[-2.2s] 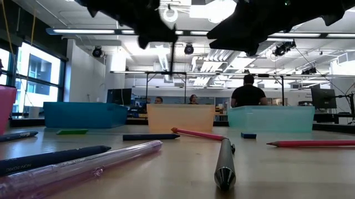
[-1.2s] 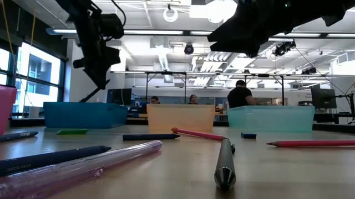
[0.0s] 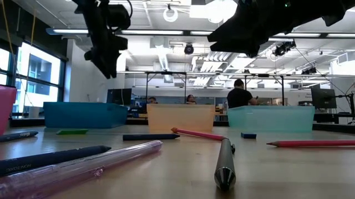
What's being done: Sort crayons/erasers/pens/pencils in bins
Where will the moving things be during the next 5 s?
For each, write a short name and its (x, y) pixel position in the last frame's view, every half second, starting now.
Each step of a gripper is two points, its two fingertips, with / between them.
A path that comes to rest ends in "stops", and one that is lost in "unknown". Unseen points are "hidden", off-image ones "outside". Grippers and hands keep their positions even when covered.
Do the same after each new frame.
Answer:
green eraser: (72, 132) (72, 132) (72, 132) (72, 132) (72, 132) (72, 132) (72, 132) (72, 132) (75, 131) (100, 119) (162, 84)
robot's left gripper: (108, 77)/(113, 76) (97, 81)/(100, 78) (84, 89)/(86, 85) (81, 100)/(84, 96) (77, 110)/(81, 108) (74, 128)/(78, 128) (70, 136)/(75, 138) (71, 137)/(73, 139) (77, 134)/(77, 135) (102, 124)/(102, 124) (173, 78)/(173, 77)

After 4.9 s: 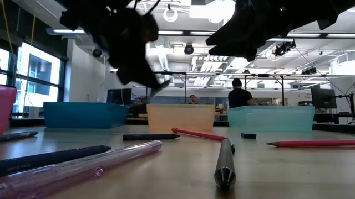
green eraser: (159, 88) (175, 66) (182, 57) (181, 56) (184, 52) (185, 51) (185, 51) (187, 56) (206, 67) (229, 80) (252, 93)
robot's left gripper: (162, 90)/(163, 88) (182, 63)/(183, 63) (181, 56)/(182, 57) (180, 56)/(181, 56) (184, 50)/(186, 50) (184, 49)/(186, 49) (184, 49)/(186, 50) (184, 51)/(187, 52) (177, 57)/(183, 59) (173, 66)/(178, 68) (175, 67)/(179, 69)
robot's right gripper: (206, 44)/(208, 53) (204, 40)/(209, 52) (197, 29)/(202, 41) (193, 29)/(199, 39) (186, 36)/(193, 45) (183, 44)/(189, 51) (185, 48)/(185, 48) (186, 51)/(186, 51) (198, 67)/(198, 67) (231, 68)/(231, 68) (253, 90)/(253, 90)

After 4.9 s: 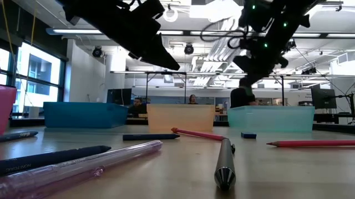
green eraser: (248, 90) (263, 102) (263, 105) hidden hidden hidden hidden hidden hidden hidden hidden
robot's left gripper: (175, 67)/(179, 68) (175, 67)/(179, 68) (171, 77)/(174, 78) (152, 96)/(151, 98) (122, 98)/(118, 101) (81, 101)/(71, 106) (60, 97)/(55, 93) (44, 95)/(45, 95) (40, 113)/(40, 113) (32, 128)/(32, 128) (30, 135)/(30, 135)
robot's right gripper: (247, 85)/(247, 85) (261, 102)/(262, 102) (261, 103)/(262, 103) (261, 103)/(266, 105) (262, 104)/(268, 105) (262, 104)/(268, 105) (261, 104)/(267, 105) (256, 102)/(261, 103) (254, 101)/(259, 103) (250, 100)/(255, 101) (250, 100)/(255, 101)

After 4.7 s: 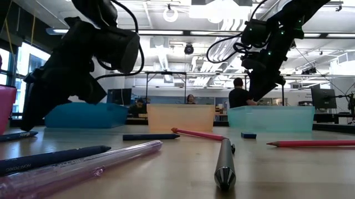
dark blue pen with white lettering: (13, 137) (24, 137) (30, 138) (35, 140) stops
robot's left gripper: (27, 132)/(27, 132) (40, 138)/(40, 138) (56, 141)/(56, 141) (66, 142)/(66, 142) (110, 125)/(110, 125) (119, 112)/(118, 112) (105, 113)/(101, 113) (73, 119)/(63, 118) (69, 134)/(61, 134) (71, 143)/(65, 144) (78, 142)/(75, 145)

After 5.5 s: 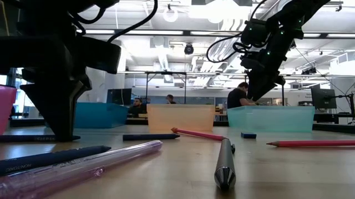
dark blue pen with white lettering: (38, 138) (46, 125) (58, 101) (43, 38) hidden hidden hidden hidden hidden hidden hidden
robot's left gripper: (78, 143)/(78, 143) (81, 140)/(81, 140) (91, 102)/(91, 102) (72, 44)/(72, 44) outside outside outside outside outside (9, 83)/(9, 77) (38, 71)/(38, 63)
robot's right gripper: (249, 99)/(254, 101) (249, 99)/(254, 101) (249, 99)/(254, 101) (248, 99)/(253, 101) (247, 98)/(251, 100) (243, 96)/(248, 98) (232, 81)/(235, 84) (254, 82)/(254, 86) (309, 85)/(302, 89) (352, 85)/(339, 89) outside/(350, 86)

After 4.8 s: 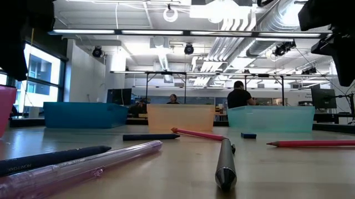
red pencil: (315, 144) (315, 144) (315, 144) (314, 144) (313, 144) (312, 143) (310, 134) (264, 88) (189, 22) (186, 48) (182, 75)
robot's left gripper: (27, 81)/(28, 76) (46, 58)/(45, 47) (45, 58)/(44, 47) (45, 58)/(45, 46) (46, 57)/(45, 46) (46, 57)/(45, 46) (54, 58)/(51, 48) (86, 66)/(84, 61) (122, 57)/(122, 55) (130, 55)/(131, 53) (130, 56)/(132, 54)
robot's right gripper: outside/(347, 87) outside outside outside outside outside outside (338, 108)/(338, 108) (199, 46)/(199, 46) (188, 45)/(188, 45) (184, 92)/(184, 92)

